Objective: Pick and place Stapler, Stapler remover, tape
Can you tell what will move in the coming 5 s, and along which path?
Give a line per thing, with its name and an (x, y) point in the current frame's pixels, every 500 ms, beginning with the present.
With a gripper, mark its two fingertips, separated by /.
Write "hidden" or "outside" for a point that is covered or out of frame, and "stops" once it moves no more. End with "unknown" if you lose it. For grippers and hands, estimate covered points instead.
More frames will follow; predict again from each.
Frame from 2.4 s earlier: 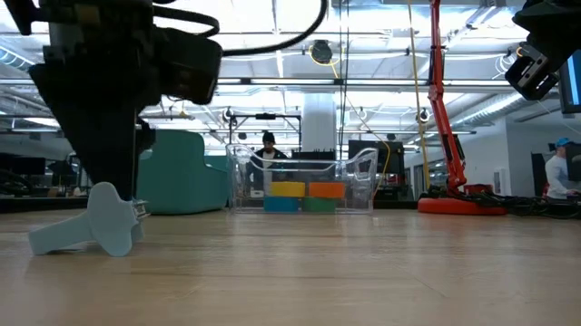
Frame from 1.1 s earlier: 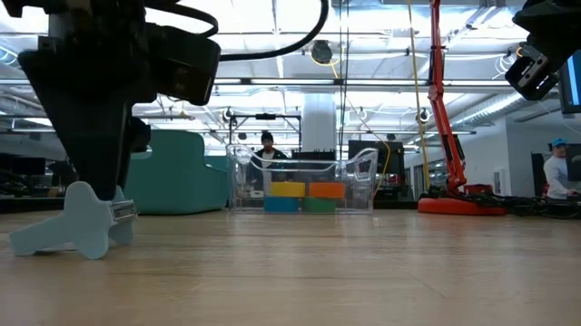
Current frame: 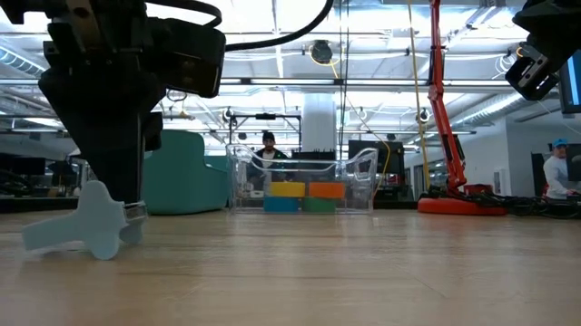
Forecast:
light blue staple remover: (89, 223) hidden hidden hidden (358, 0) stops
robot's left gripper: (118, 213)/(117, 213) (144, 185)/(144, 185) outside outside outside outside outside outside outside outside (347, 6)/outside
robot's right gripper: (518, 22)/(518, 23) (518, 20)/(517, 21) outside outside outside outside outside outside outside stops

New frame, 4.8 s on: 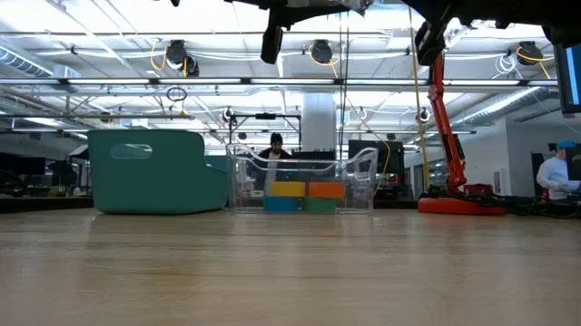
light blue staple remover: (357, 0) (356, 2) (392, 0) hidden hidden hidden hidden hidden hidden hidden hidden
robot's left gripper: (348, 1)/outside (347, 18)/outside (337, 47)/(342, 16) (341, 30)/outside (344, 18)/outside outside outside outside outside outside outside

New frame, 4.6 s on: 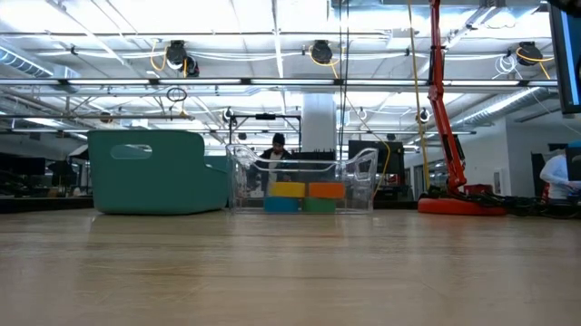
robot's left gripper: outside outside outside (273, 22)/outside (207, 6)/outside (162, 33)/(150, 9) (140, 48)/(127, 24) (140, 66)/(125, 48) (152, 100)/(140, 86) (148, 82)/(134, 66) (148, 89)/(135, 75)
robot's right gripper: outside outside outside outside outside outside outside/(517, 9) (526, 26)/(517, 35) (488, 54)/(481, 61) (490, 48)/(483, 56) (466, 69)/(461, 75)

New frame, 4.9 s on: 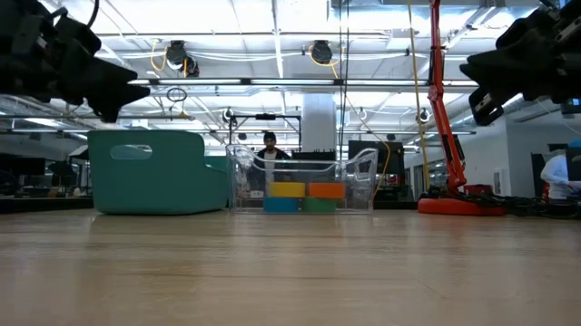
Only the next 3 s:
robot's left gripper: (148, 92)/(135, 77) (150, 98)/(141, 87) stops
robot's right gripper: (469, 65)/(464, 72) (460, 75)/(456, 81) (460, 72)/(456, 78) stops

